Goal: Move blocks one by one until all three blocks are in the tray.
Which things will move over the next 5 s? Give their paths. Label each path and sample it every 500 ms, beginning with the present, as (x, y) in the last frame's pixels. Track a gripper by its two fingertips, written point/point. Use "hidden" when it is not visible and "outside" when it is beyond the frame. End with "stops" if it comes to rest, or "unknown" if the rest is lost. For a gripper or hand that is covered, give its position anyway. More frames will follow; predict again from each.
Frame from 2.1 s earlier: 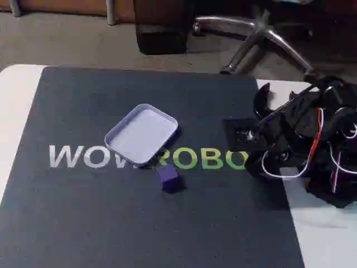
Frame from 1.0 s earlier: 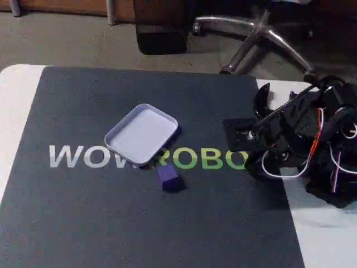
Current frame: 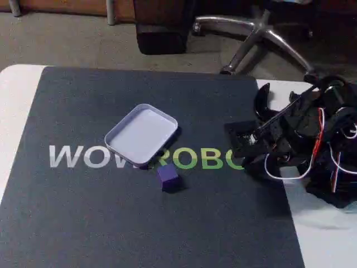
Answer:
purple cube block: (168, 178) (168, 178) (168, 178) (168, 178) (168, 178) (168, 178) (168, 178) (172, 176) (184, 168) (185, 164) (185, 164)
gripper: (245, 168)/(245, 169) (242, 164)/(242, 164) (252, 143)/(252, 143) (224, 151)/(226, 158) (189, 153)/(192, 164) (172, 151)/(180, 164) (158, 166)/(166, 181) (151, 165)/(160, 182) (171, 159)/(180, 177) (175, 149)/(184, 169) (193, 144)/(200, 164)

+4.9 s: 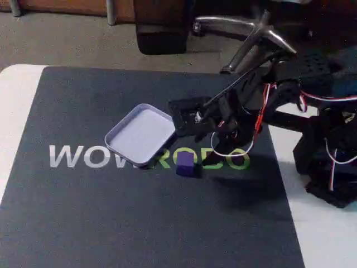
purple cube block: (185, 164) (185, 164) (185, 164) (185, 164) (185, 164) (185, 164) (182, 162) (159, 143) (137, 124) (132, 122) (120, 139)
gripper: (193, 144)/(200, 164) (194, 155)/(199, 178) (190, 148)/(189, 170) (191, 144)/(190, 165) (190, 153)/(189, 175) (179, 158)/(179, 179) (176, 156)/(175, 168) (155, 137)/(150, 147) (134, 113)/(127, 120) (133, 109)/(125, 116) (133, 109)/(118, 123)

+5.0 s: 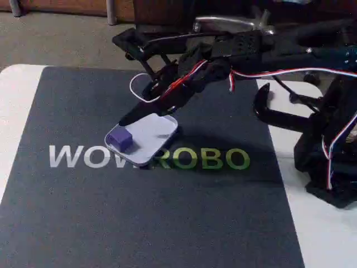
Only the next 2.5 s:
gripper: (133, 109)/(118, 123) (142, 109)/(135, 121) (192, 114)/(192, 114) (219, 135)/(219, 135) (233, 154)/(233, 154) (240, 154)/(240, 154)

